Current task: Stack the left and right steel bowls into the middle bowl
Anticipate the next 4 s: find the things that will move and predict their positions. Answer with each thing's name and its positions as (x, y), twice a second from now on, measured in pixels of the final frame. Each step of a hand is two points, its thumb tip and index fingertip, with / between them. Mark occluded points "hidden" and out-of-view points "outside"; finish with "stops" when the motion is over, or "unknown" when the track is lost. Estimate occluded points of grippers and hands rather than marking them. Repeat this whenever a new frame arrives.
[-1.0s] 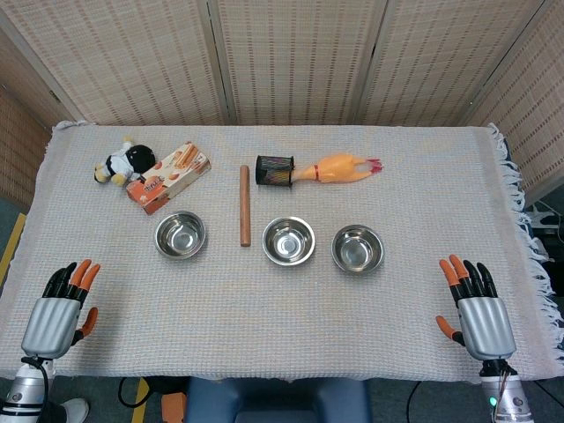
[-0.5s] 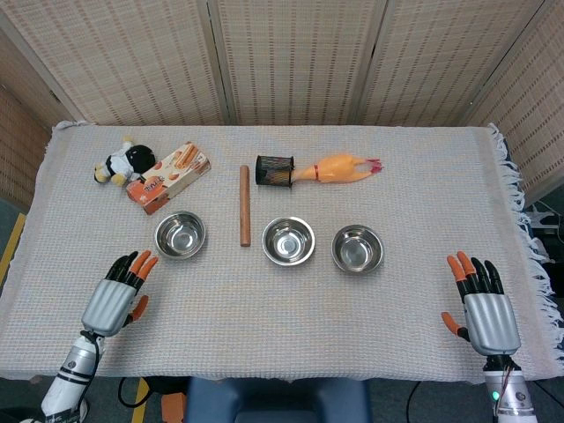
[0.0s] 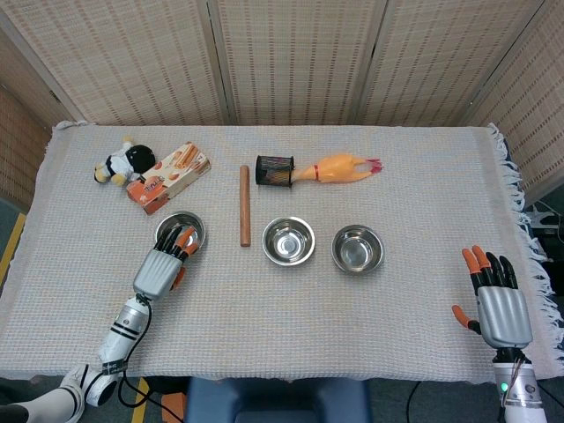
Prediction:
steel bowl: (180, 235) (187, 234) (234, 228) (278, 235) (286, 241) stops
steel bowl: (357, 249) (357, 249) (357, 249) (357, 249) (357, 249) (357, 249) (357, 249) (336, 238) (293, 239)
left robot hand: (183, 269)/(196, 245) (182, 256)/(185, 220) (223, 246)/(224, 219) (264, 250)/(272, 226) (255, 264)/(271, 235) (202, 280)/(213, 244) (117, 290)/(116, 249) (93, 291)/(87, 249) (84, 292)/(77, 249)
right robot hand: (455, 307)/(464, 250) (455, 308)/(464, 250) (457, 310)/(470, 251) (461, 311)/(474, 251) (444, 310)/(450, 252) (402, 299)/(397, 247) (361, 274)/(358, 231) (335, 259)/(332, 221) (301, 260)/(291, 230)

